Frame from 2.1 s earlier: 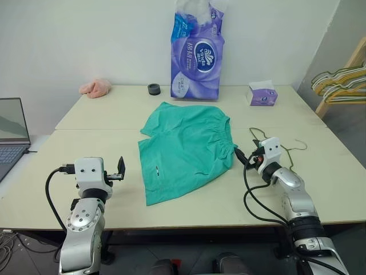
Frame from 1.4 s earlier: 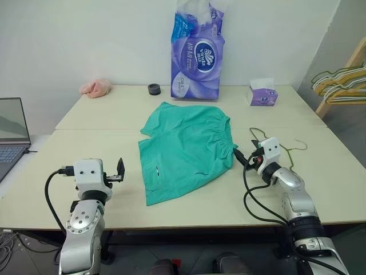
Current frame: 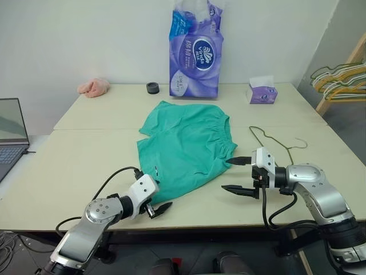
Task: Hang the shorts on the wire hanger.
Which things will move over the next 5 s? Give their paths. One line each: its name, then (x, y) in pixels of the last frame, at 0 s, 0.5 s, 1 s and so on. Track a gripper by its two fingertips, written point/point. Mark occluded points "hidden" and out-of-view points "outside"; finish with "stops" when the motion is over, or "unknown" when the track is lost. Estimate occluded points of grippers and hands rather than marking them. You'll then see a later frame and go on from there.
teal green shorts: (184, 150) (181, 148) (177, 142) (175, 142) (175, 152) (178, 165) (180, 177) (181, 183) (183, 186) (179, 188) (175, 189)
green wire hanger: (278, 149) (275, 148) (271, 147) (270, 147) (270, 147) (269, 147) (269, 147) (270, 147) (270, 148) (267, 148) (263, 147)
left gripper: (160, 182)/(173, 202) (159, 182)/(167, 191) (149, 175)/(151, 176) (146, 177)/(147, 179) (145, 199)/(146, 201) (145, 221)/(146, 224) (146, 242)/(147, 246) (153, 230)/(157, 243) (172, 180)/(183, 205) (170, 153)/(184, 176) (172, 156)/(183, 180)
right gripper: (221, 186)/(225, 161) (221, 184)/(224, 158) (221, 167)/(218, 143) (218, 168)/(211, 150) (225, 173)/(223, 166) (232, 186)/(231, 183) (236, 201)/(234, 197) (237, 209)/(231, 192) (237, 170)/(238, 145) (264, 149)/(281, 143) (268, 152)/(276, 147)

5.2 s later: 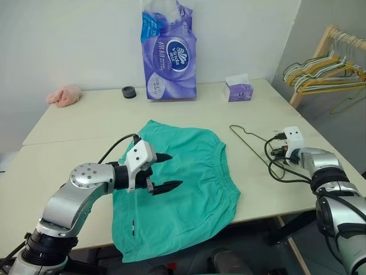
green wire hanger: (261, 147) (252, 128) (220, 125) (193, 135) (178, 141) (180, 146) (183, 148) (190, 159) (193, 165) (195, 168) (215, 159)
left gripper: (173, 157)/(183, 182) (156, 143)/(170, 162) (144, 140)/(160, 153) (148, 150)/(162, 162) (158, 160)/(169, 173) (166, 176)/(168, 179) (165, 179)/(166, 182) (163, 184)/(164, 187) (162, 184)/(164, 187) (164, 178)/(165, 185) (143, 155)/(149, 164)
right gripper: (270, 152)/(274, 149) (262, 132)/(265, 130) (234, 120)/(235, 117) (209, 123)/(210, 121) (196, 128)/(196, 125) (194, 130)/(195, 128) (204, 151)/(202, 124) (218, 180)/(213, 152) (216, 178)/(214, 170) (216, 177)/(216, 173) (234, 178)/(234, 175)

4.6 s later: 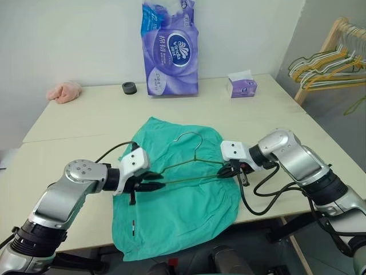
teal green shorts: (173, 190) (173, 190) (173, 190) (169, 189) (171, 189) (170, 189) (172, 185) (174, 175) (167, 183) (166, 187) (165, 188)
green wire hanger: (195, 168) (220, 157) (268, 163) (264, 167) (253, 165) (238, 159) (227, 146) (217, 125) (195, 138) (192, 146) (190, 147)
left gripper: (164, 177)/(166, 185) (138, 150)/(145, 158) (144, 158)/(156, 175) (151, 164)/(160, 185) (150, 171)/(159, 193) (149, 175)/(157, 198) (147, 167)/(157, 190) (141, 134)/(157, 152) (152, 101)/(162, 128) (147, 132)/(158, 164) (151, 144)/(158, 163)
right gripper: (216, 176)/(216, 174) (238, 178)/(239, 176) (273, 193)/(273, 191) (269, 198)/(270, 196) (259, 197)/(259, 194) (243, 189)/(244, 186) (228, 174)/(228, 172) (217, 153)/(218, 151) (211, 160)/(212, 158) (210, 162)/(211, 159) (225, 164)/(225, 152)

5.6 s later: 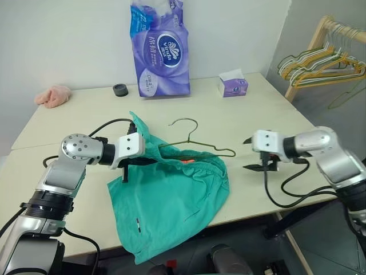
teal green shorts: (165, 188) (163, 189) (164, 189) (169, 189) (175, 191) (178, 190) (181, 188) (184, 188) stops
green wire hanger: (188, 148) (186, 148) (185, 147) (185, 150) (184, 158) (182, 163) (184, 165) (186, 166) (188, 166) (189, 167) (190, 163)
left gripper: (157, 159)/(158, 162) (156, 160)/(157, 162) (155, 159)/(156, 162) (154, 163)/(155, 165) (151, 171)/(152, 173) (147, 174)/(148, 176) (147, 174)/(148, 176) (151, 175)/(152, 178) (153, 174)/(154, 177) (155, 173)/(156, 176) (153, 163)/(156, 169)
right gripper: (242, 167)/(242, 143) (220, 186)/(228, 165) (211, 182)/(219, 170) (219, 176)/(221, 174) (227, 176)/(228, 174) (226, 173)/(227, 171) (221, 172)/(223, 163) (220, 181)/(223, 158) (214, 180)/(217, 165) (209, 179)/(210, 171) (207, 177)/(208, 175)

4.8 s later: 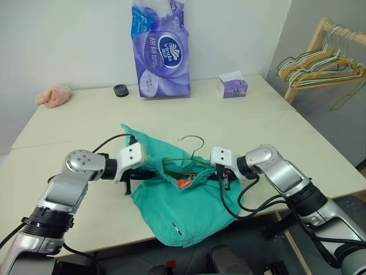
teal green shorts: (184, 187) (193, 188) (205, 188) (205, 189) (206, 190) (212, 191) (212, 190) (210, 185) (217, 179) (253, 172) (309, 157)
green wire hanger: (190, 167) (198, 162) (210, 159) (212, 160) (212, 162) (223, 163) (221, 161) (223, 154) (240, 148) (289, 144) (351, 127)
left gripper: (156, 172)/(157, 175) (146, 154)/(150, 165) (134, 140)/(141, 159) (140, 146)/(143, 159) (144, 150)/(145, 156) (141, 150)/(143, 154) (142, 148)/(147, 158) (139, 142)/(149, 158) (155, 136)/(165, 158) (199, 137)/(203, 164) (234, 137)/(236, 167)
right gripper: (206, 178)/(206, 175) (214, 177)/(215, 174) (226, 176)/(227, 174) (227, 178)/(228, 176) (226, 181)/(228, 179) (236, 184)/(237, 182) (233, 183)/(234, 181) (233, 177)/(234, 174) (246, 173)/(247, 170) (289, 172)/(290, 170) (346, 160)/(347, 158)

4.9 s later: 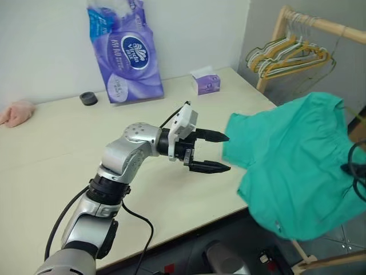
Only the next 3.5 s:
teal green shorts: (301, 164) (330, 139) (342, 137) (343, 139) (341, 138) (339, 136) (343, 154) (355, 186)
green wire hanger: (345, 135) (362, 111) hidden hidden hidden hidden hidden hidden
left gripper: (230, 139)/(231, 168) (251, 129)/(255, 160) (274, 114)/(279, 147) (294, 103)/(298, 137) (296, 106)/(299, 140) (269, 112)/(275, 141) (187, 124)/(207, 136) (98, 139)/(131, 137)
right gripper: (340, 168)/(341, 166) (357, 144)/(359, 142) outside outside outside outside (245, 118)/(268, 103) (194, 140)/(210, 125)

